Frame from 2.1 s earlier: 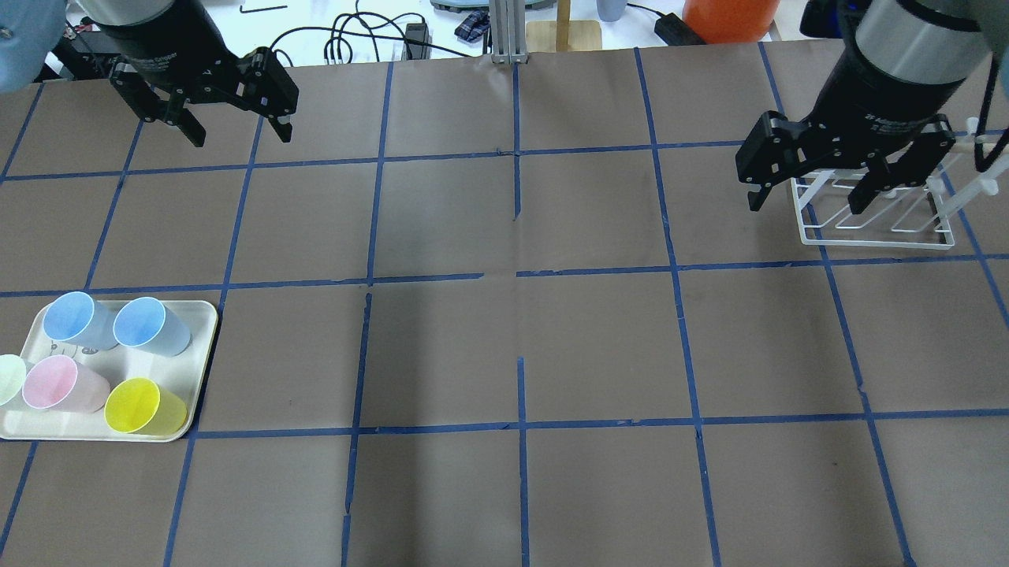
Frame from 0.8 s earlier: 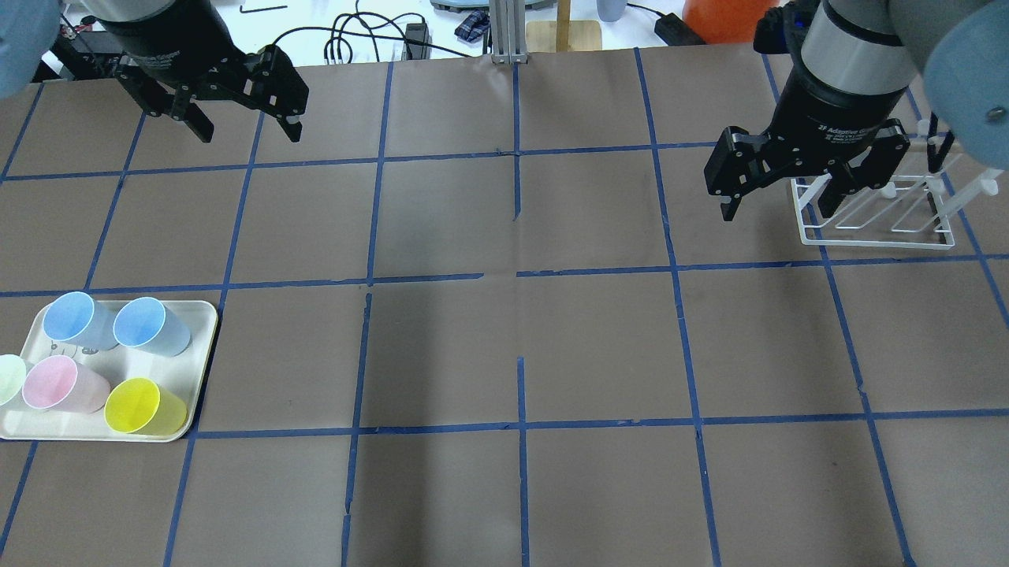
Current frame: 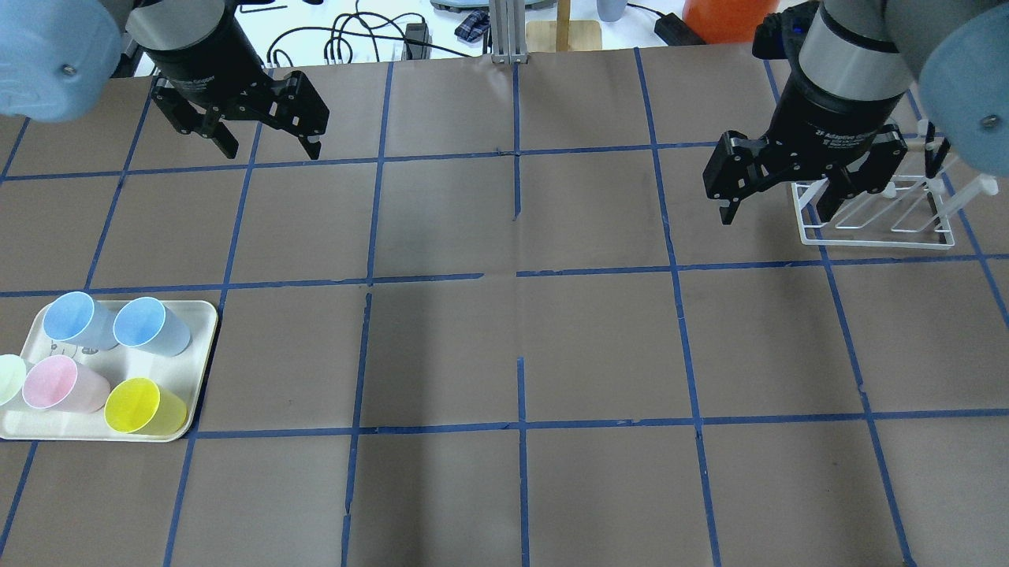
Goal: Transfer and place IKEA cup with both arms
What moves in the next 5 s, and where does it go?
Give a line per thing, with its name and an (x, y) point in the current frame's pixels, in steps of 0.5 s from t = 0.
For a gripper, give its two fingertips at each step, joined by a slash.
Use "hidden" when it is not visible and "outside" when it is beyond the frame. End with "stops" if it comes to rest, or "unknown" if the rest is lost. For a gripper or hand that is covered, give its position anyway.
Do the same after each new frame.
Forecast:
robot's left gripper: (238, 153)/(314, 154) (234, 144)/(311, 145) (229, 144)/(307, 145) (233, 157)/(309, 157) (238, 162)/(313, 162) (240, 176)/(316, 177) stops
robot's right gripper: (730, 216)/(819, 214) (736, 200)/(825, 198) (781, 122)/(868, 120) (847, 63)/(925, 55) (869, 62)/(932, 47) (874, 89)/(926, 71) (865, 108)/(912, 91) (856, 123)/(901, 108) (853, 135)/(896, 122) (851, 143)/(892, 130) (851, 146)/(889, 135)

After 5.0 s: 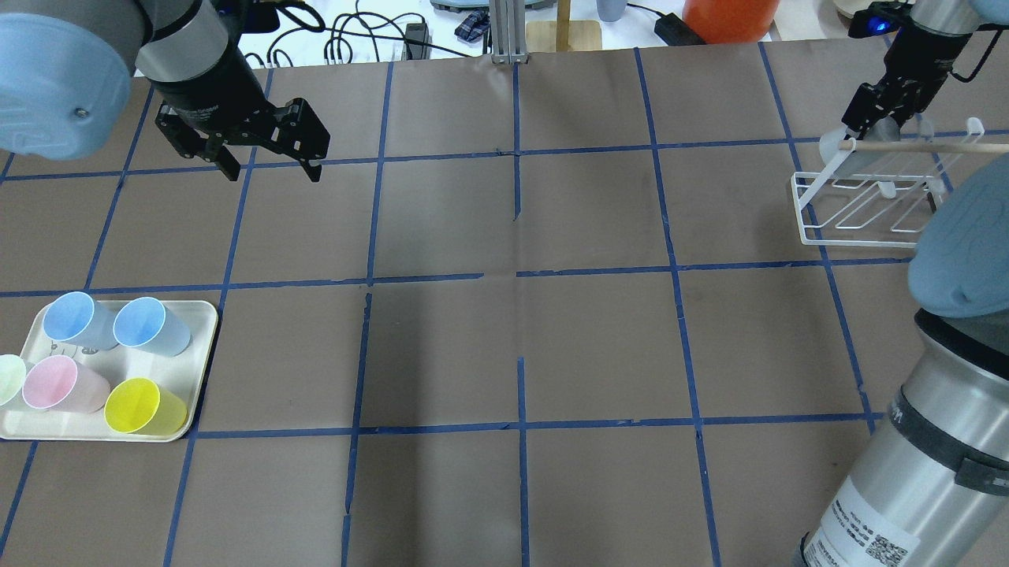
grey plastic cup: (861, 143) (865, 143) (881, 123) (899, 100) (890, 71) (788, 64) (671, 61) (555, 59) (525, 60) (519, 62) (512, 64)
robot's left gripper: (240, 175)/(315, 176) (240, 175)/(315, 176) (240, 175)/(315, 176) (240, 175)/(315, 175) (240, 169)/(315, 169) (249, 171)/(323, 168) (298, 153)/(359, 128) (355, 103)/(402, 54) (408, 83)/(438, 28) (440, 84)/(456, 35) (473, 94)/(487, 41)
robot's right gripper: (851, 146)/(889, 135) (858, 146)/(890, 136) (870, 136)/(903, 125) (891, 104)/(927, 90) (890, 73)/(928, 59) (727, 40)/(757, 51) (598, 13)/(624, 61) (530, 23)/(558, 90) (505, 32)/(536, 102) stops

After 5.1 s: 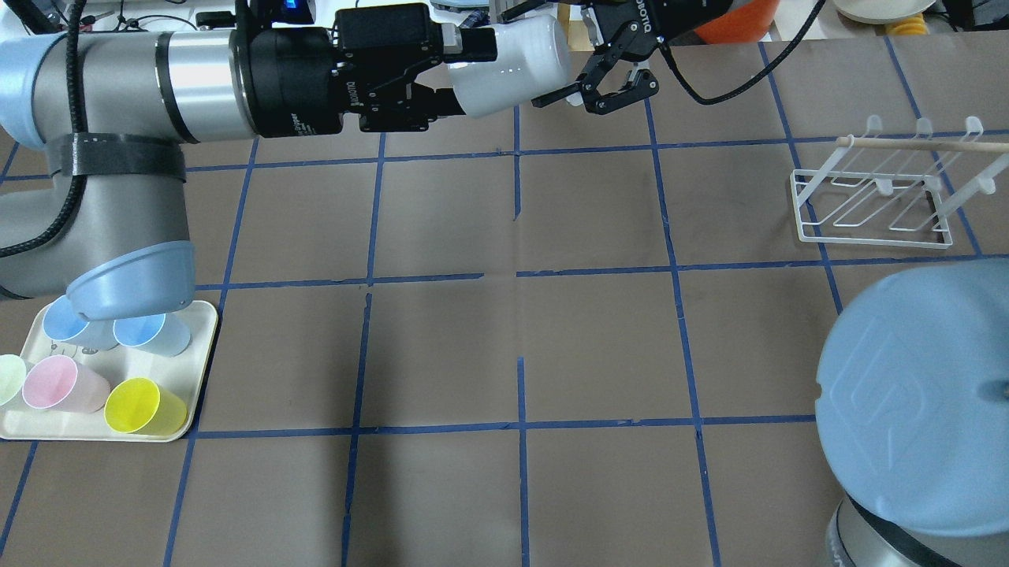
grey plastic cup: (511, 65) (509, 64) (508, 64) (508, 63) (508, 63) (508, 62) (506, 59) (501, 52) (489, 47) (441, 71) (335, 130)
robot's left gripper: (486, 98)/(502, 46) (501, 93)/(518, 38) (500, 71)/(518, 13) (503, 67)/(521, 13) (508, 59)/(525, 17) (511, 34)/(524, 9) (517, 32)/(524, 20) (521, 29)/(524, 24) (518, 24)/(521, 20) (472, 49)/(475, 45) (361, 121)/(366, 120)
robot's right gripper: (502, 30)/(533, 104) (500, 27)/(532, 103) (500, 27)/(532, 103) (501, 26)/(532, 103) (501, 26)/(533, 103) (502, 25)/(533, 102) (502, 24)/(535, 103) (507, 11)/(546, 108) outside/(581, 98) outside/(642, 76) (648, 5)/(690, 91)

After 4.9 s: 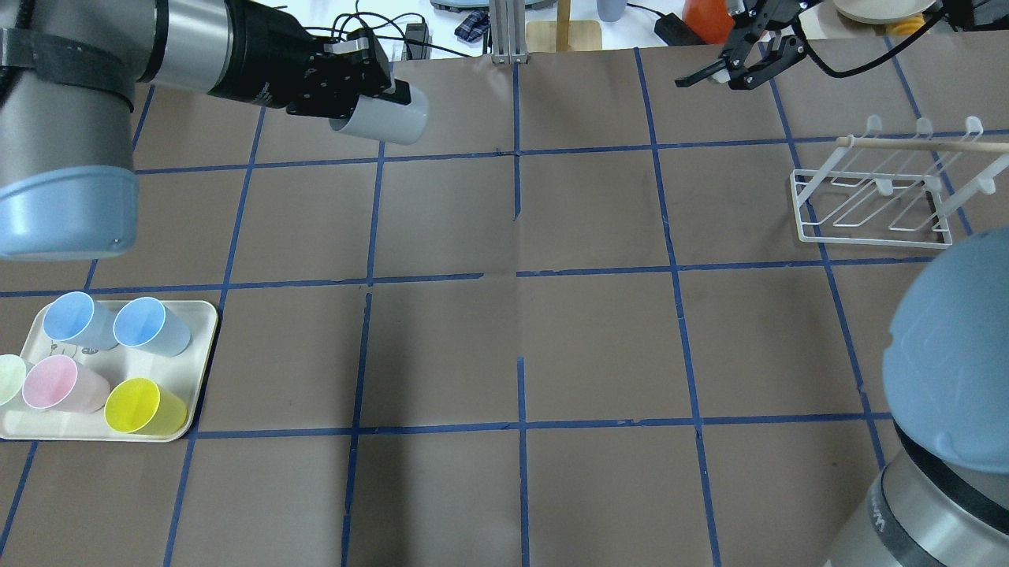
grey plastic cup: (382, 113) (221, 172) (116, 248) (36, 316) (15, 322) (2, 300) (3, 296) (8, 305) (20, 307) (31, 307) (31, 309)
robot's left gripper: (401, 100)/(406, 97) (251, 170)/(257, 170) (98, 243)/(104, 245) (50, 325)/(55, 327) (23, 338)/(28, 340) outside outside (1, 309)/(4, 311) (6, 312)/(20, 320) outside (14, 215)/(39, 224)
robot's right gripper: outside/(680, 83) (689, 54)/(756, 109) (761, 75)/(845, 96) (731, 74)/(813, 82) (710, 87)/(786, 96) (725, 137)/(810, 150) (721, 202)/(810, 215) (713, 204)/(801, 212) (733, 181)/(821, 191) (749, 179)/(840, 189) (754, 182)/(847, 191)

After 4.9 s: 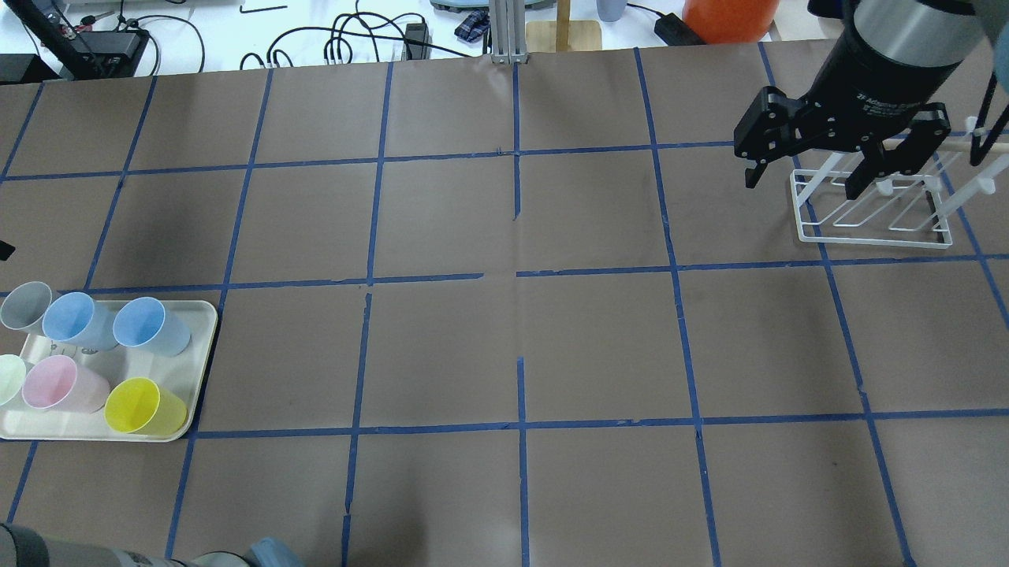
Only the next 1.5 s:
robot's left gripper: outside/(7, 254) (118, 175)/(160, 180) (246, 180)/(324, 176) (218, 190)/(305, 188)
robot's right gripper: (753, 181)/(845, 191) (744, 182)/(836, 191) (735, 192)/(826, 201) (731, 195)/(823, 203)

